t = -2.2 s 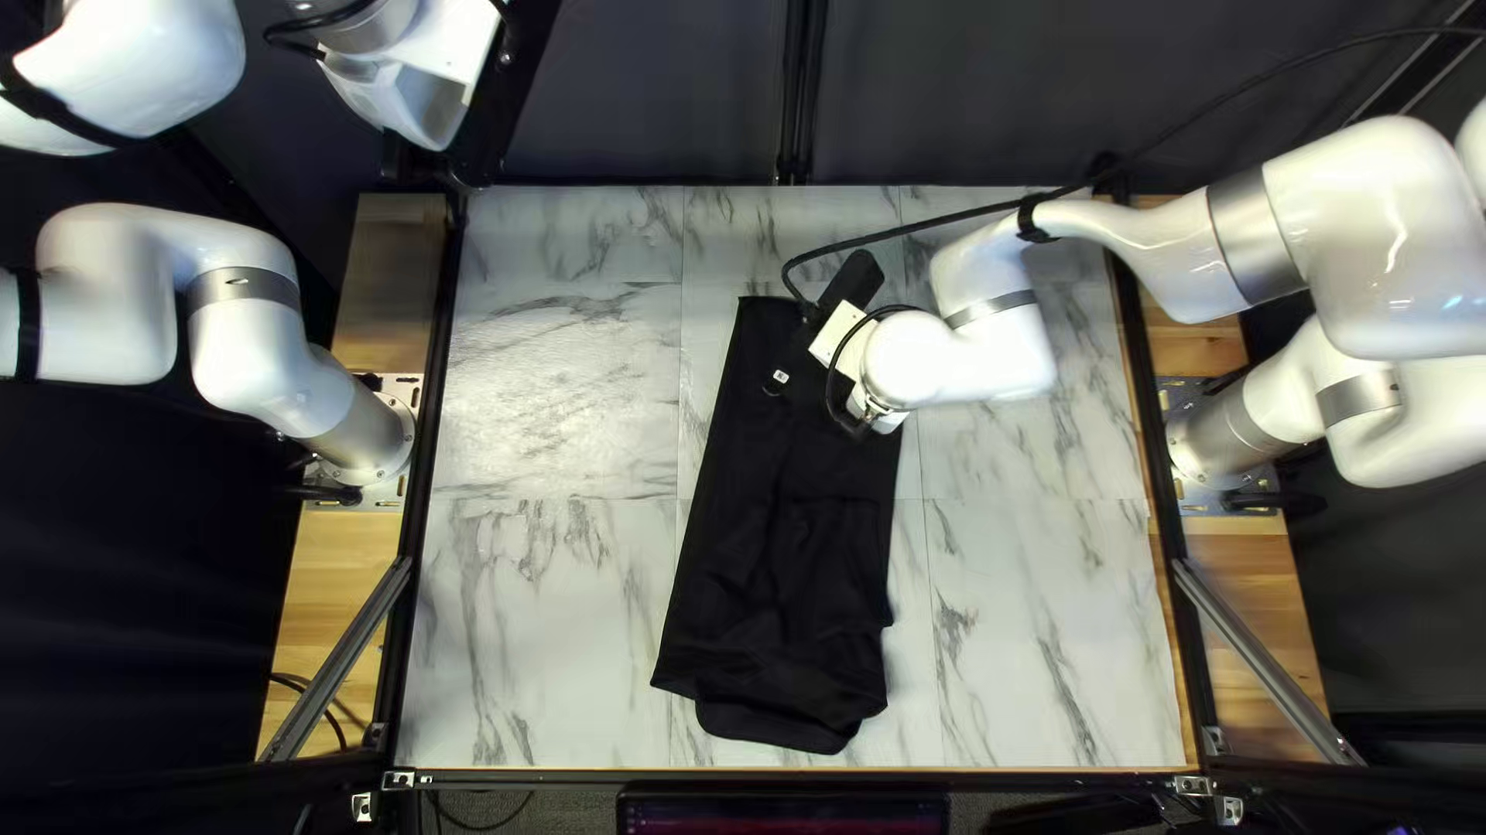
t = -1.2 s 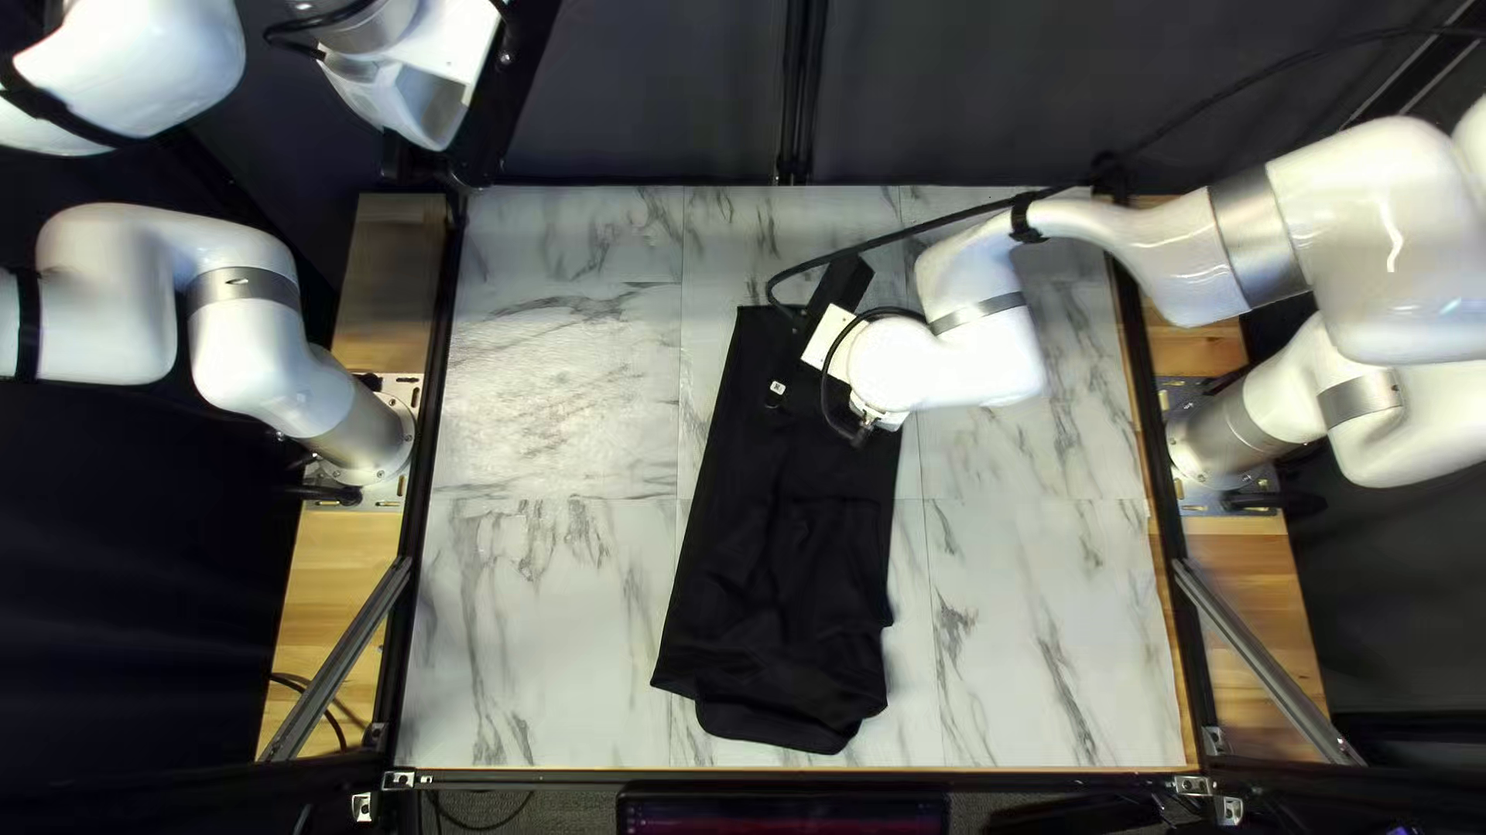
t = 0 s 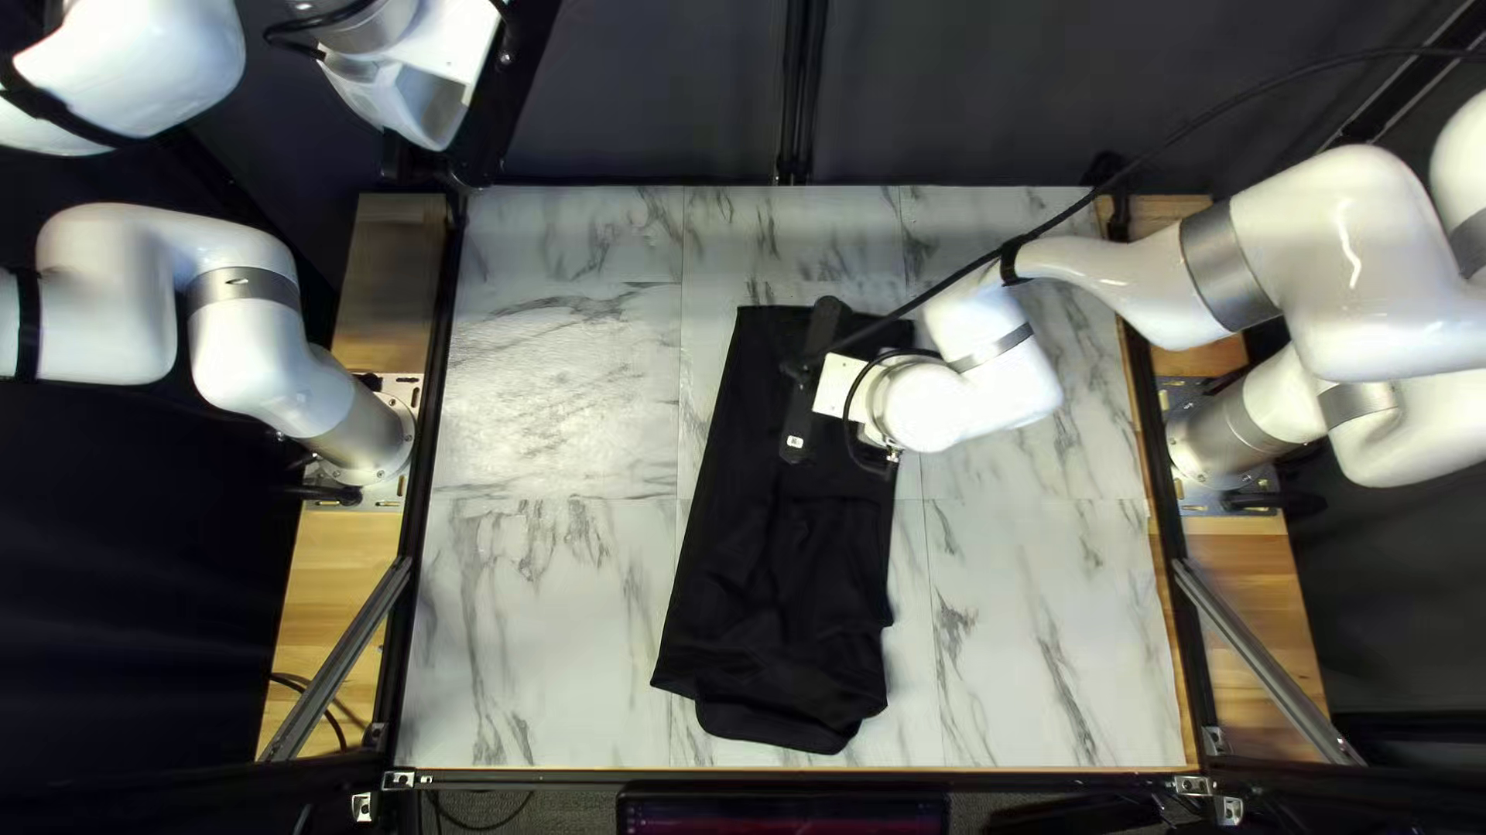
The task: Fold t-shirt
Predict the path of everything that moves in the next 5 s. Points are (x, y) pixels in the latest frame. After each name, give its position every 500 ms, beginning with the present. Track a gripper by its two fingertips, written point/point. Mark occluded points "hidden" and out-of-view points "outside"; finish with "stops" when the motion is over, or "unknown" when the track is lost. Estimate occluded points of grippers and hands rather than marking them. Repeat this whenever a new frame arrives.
right gripper: (885, 401)/(868, 473) (876, 400)/(875, 475) (866, 399)/(875, 475) (848, 382)/(860, 461) (829, 350)/(840, 432) (812, 322)/(821, 405) (821, 331)/(828, 412) (822, 356)/(831, 435) (802, 360)/(817, 438) stops

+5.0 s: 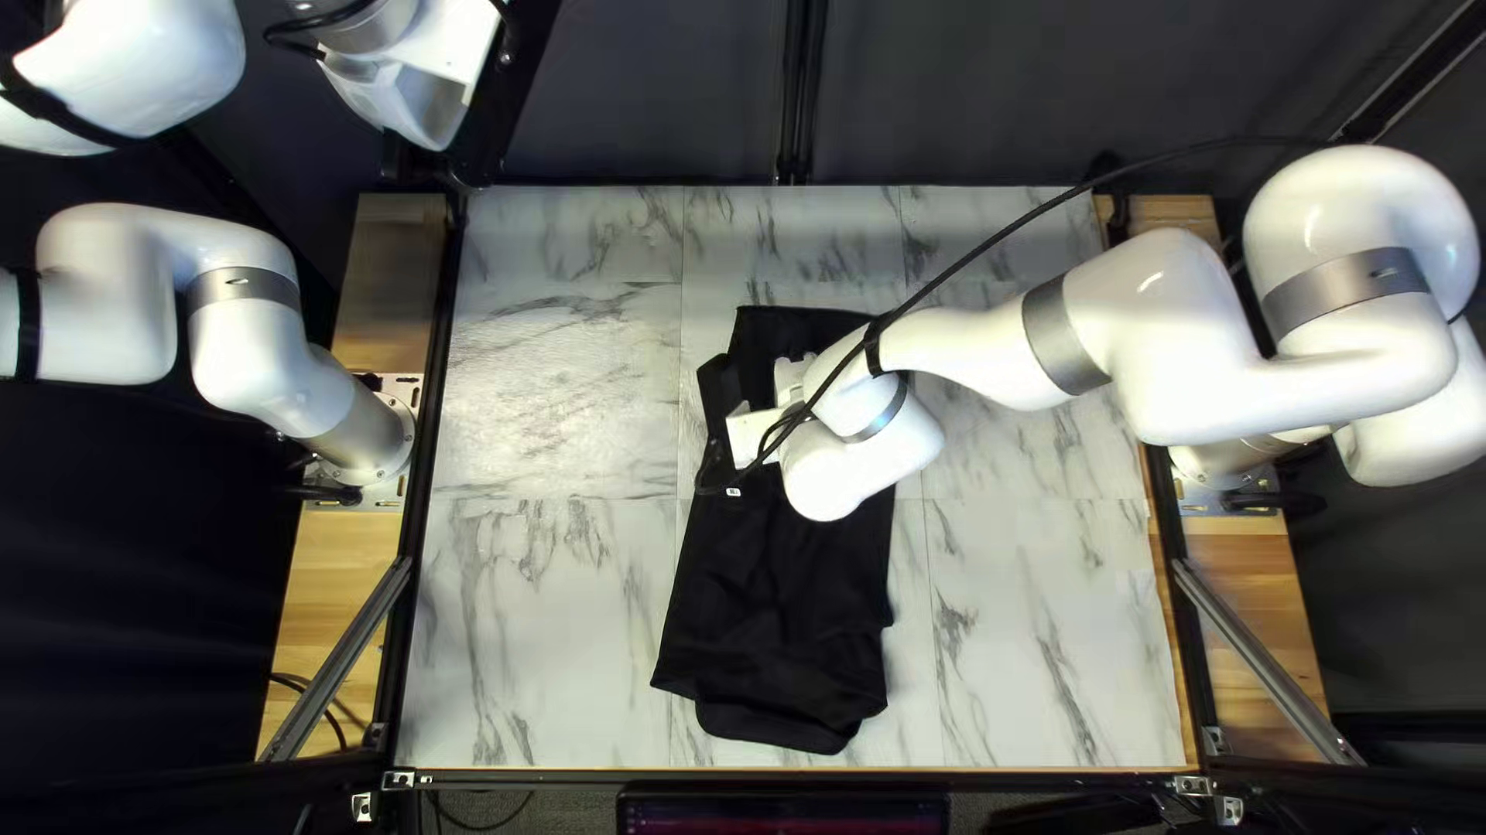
left gripper: (460, 186)/(413, 186) (460, 186)/(413, 186) (460, 186)/(413, 186) (460, 186)/(413, 186) (460, 186)/(413, 186) (460, 186)/(413, 186) (460, 186)/(413, 186) (460, 186)/(413, 186) (460, 186)/(413, 186) (543, 216)/(506, 250) (672, 286)/(653, 370)
right gripper: (801, 371)/(820, 448) (783, 374)/(804, 450) (783, 375)/(804, 450) (791, 372)/(808, 450) (796, 366)/(812, 446) (836, 338)/(845, 420) (1008, 218)/(996, 304) (1124, 166)/(1143, 259) stops

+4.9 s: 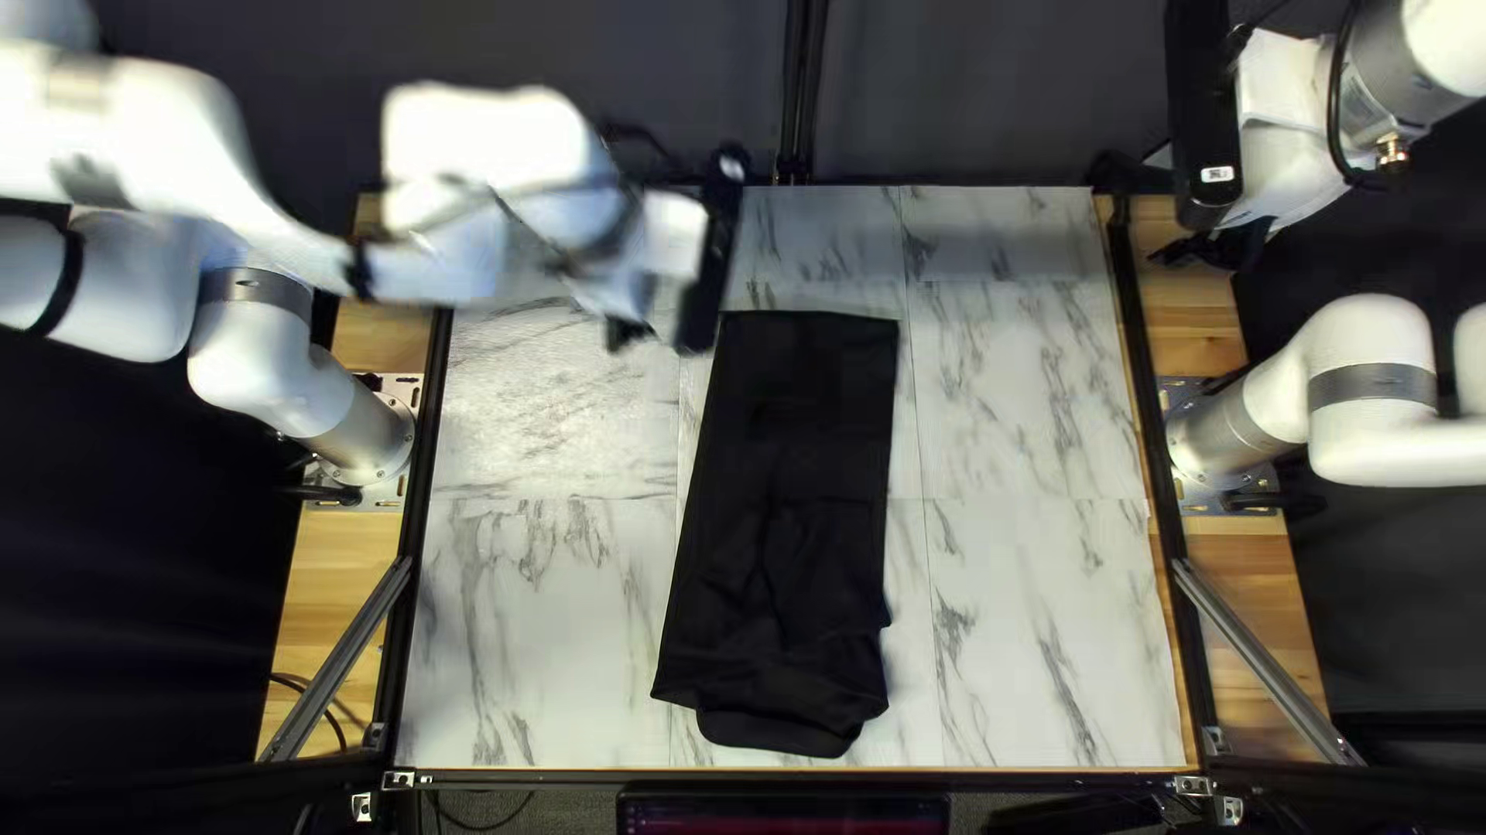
left gripper: (659, 260)/(636, 341) (719, 355)/(719, 441) (763, 387)/(780, 464) (757, 385)/(778, 462) (746, 387)/(775, 460) (744, 385)/(775, 457) (750, 381)/(780, 453) (755, 384)/(782, 456) (754, 404)/(779, 476) (758, 415)/(779, 487) (779, 422)/(792, 497)

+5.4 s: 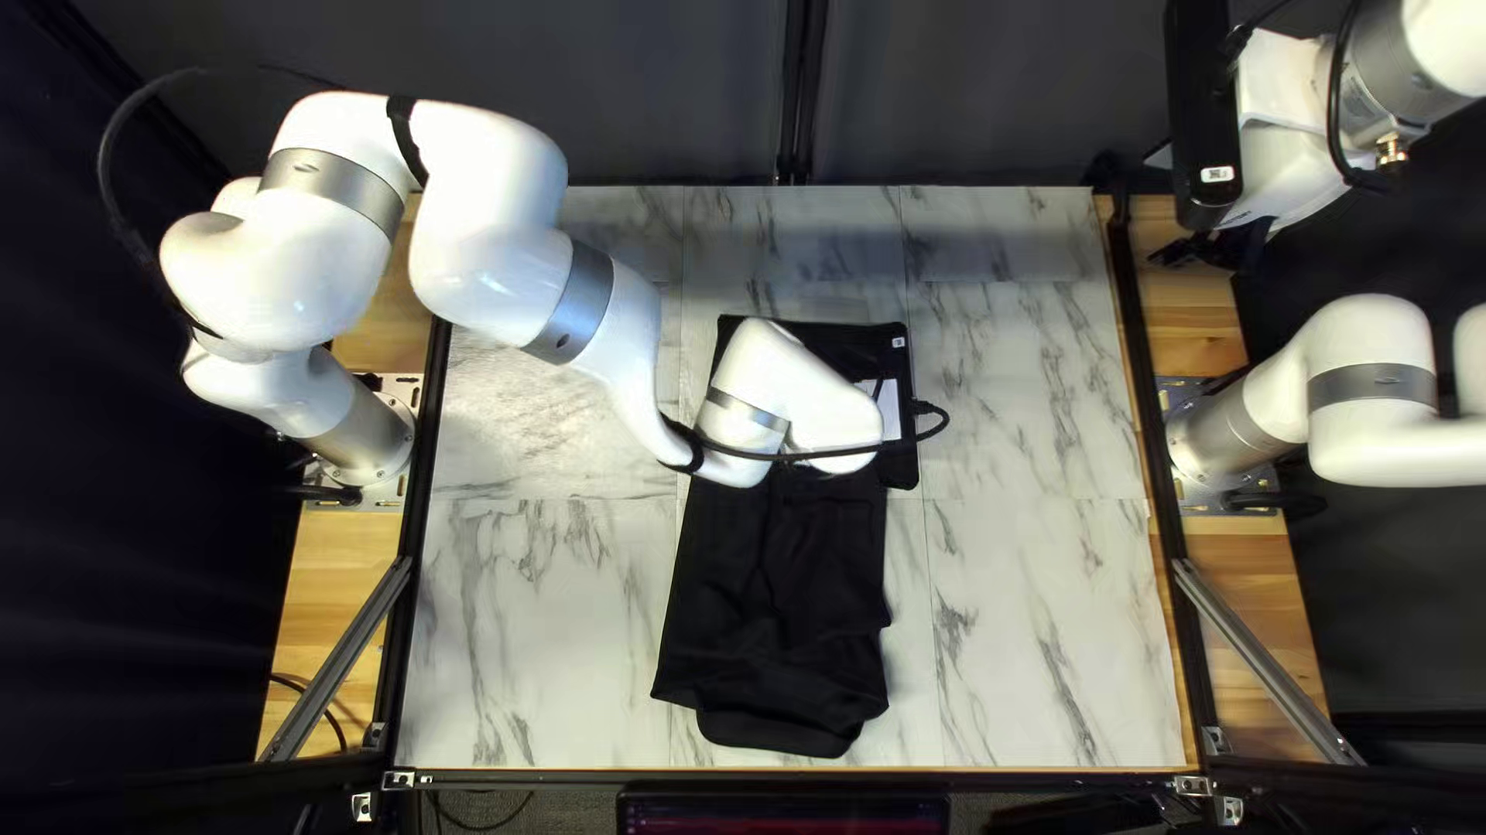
left gripper: (794, 427)/(801, 503) (803, 417)/(767, 484) (813, 417)/(769, 482) (822, 417)/(777, 482) (824, 422)/(787, 489) (806, 391)/(772, 463) (788, 360)/(756, 437) (772, 346)/(744, 426) (759, 343)/(735, 426) (746, 340)/(726, 425) (737, 361)/(714, 443)

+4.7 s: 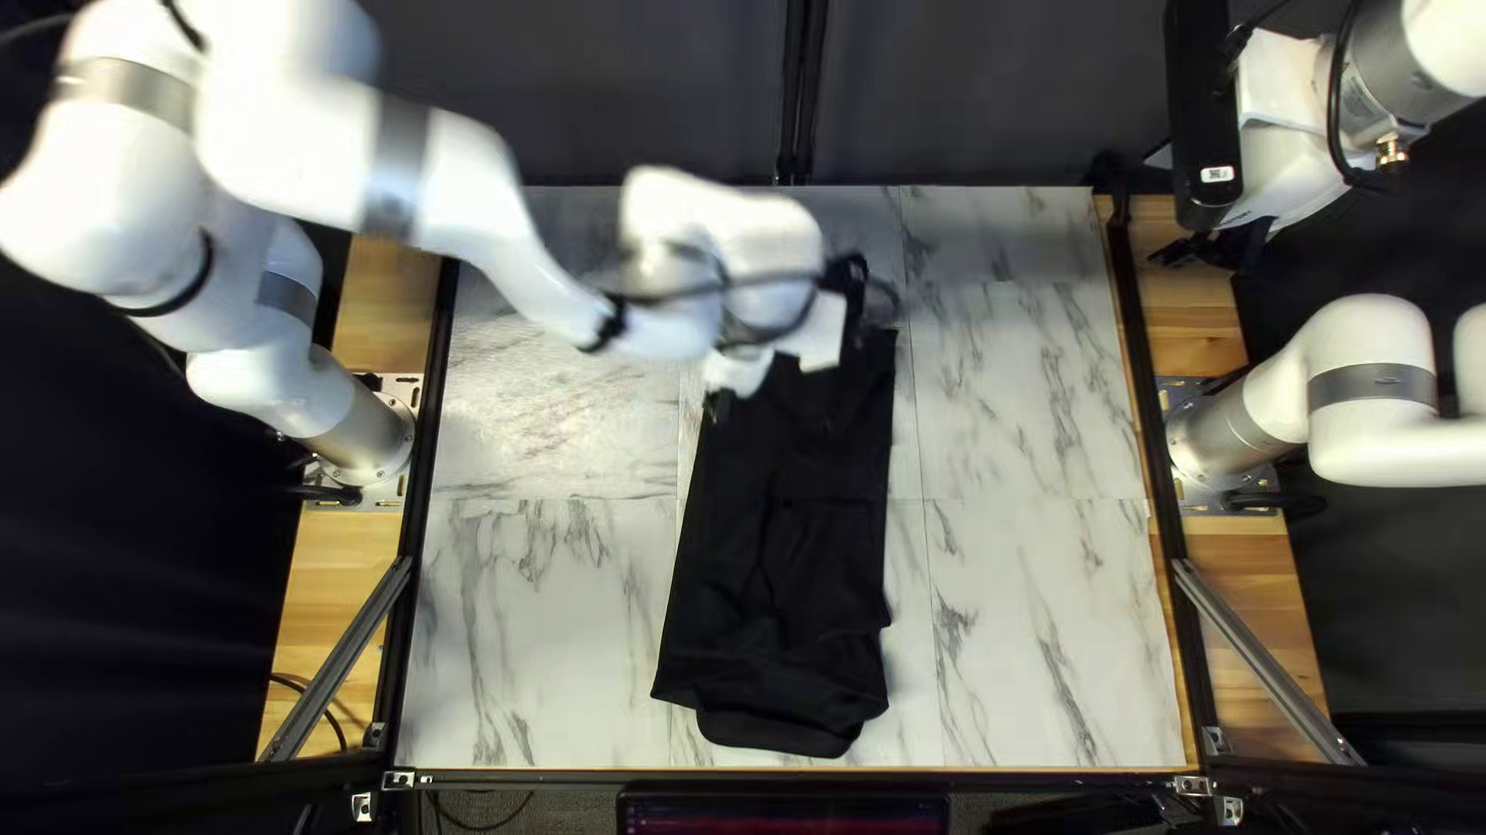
left gripper: (741, 339)/(722, 424) (734, 378)/(708, 457) (734, 407)/(700, 481) (749, 403)/(709, 474) (752, 400)/(713, 470) (751, 397)/(714, 466) (755, 399)/(717, 469) (750, 414)/(711, 482) (744, 419)/(706, 486) (737, 414)/(702, 484) (682, 314)/(643, 424)

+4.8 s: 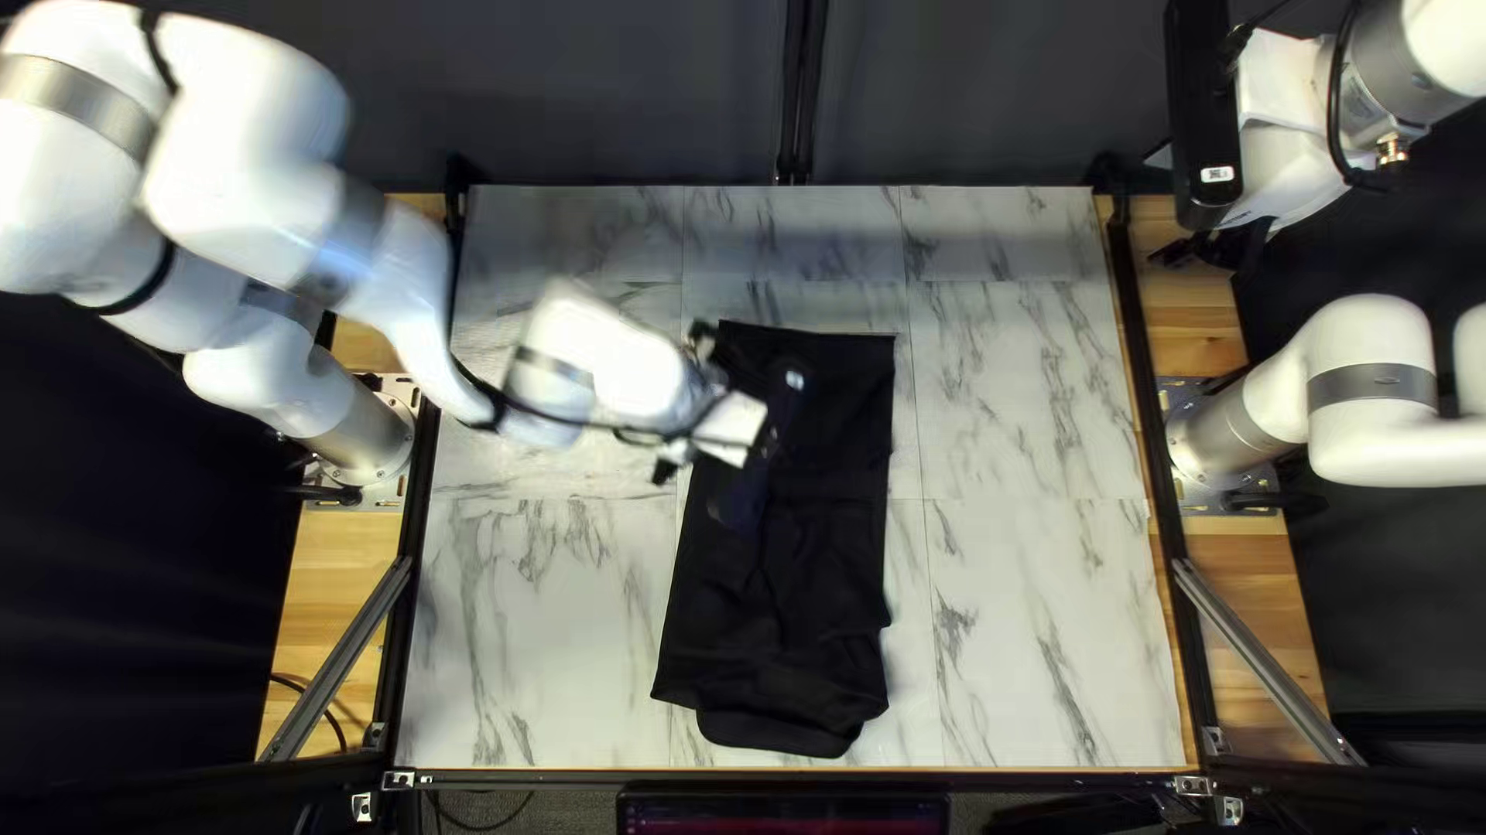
left gripper: (715, 353)/(671, 475) (612, 232)/(582, 315) (550, 176)/(527, 269) stops
right gripper: (1128, 165)/(1149, 257) (1128, 165)/(1149, 257) (1128, 165)/(1149, 257) (1128, 165)/(1149, 257) (1050, 244)/(1060, 333) (918, 381)/(930, 472) (896, 403)/(916, 489) (870, 419)/(901, 496) (859, 426)/(891, 496) stops

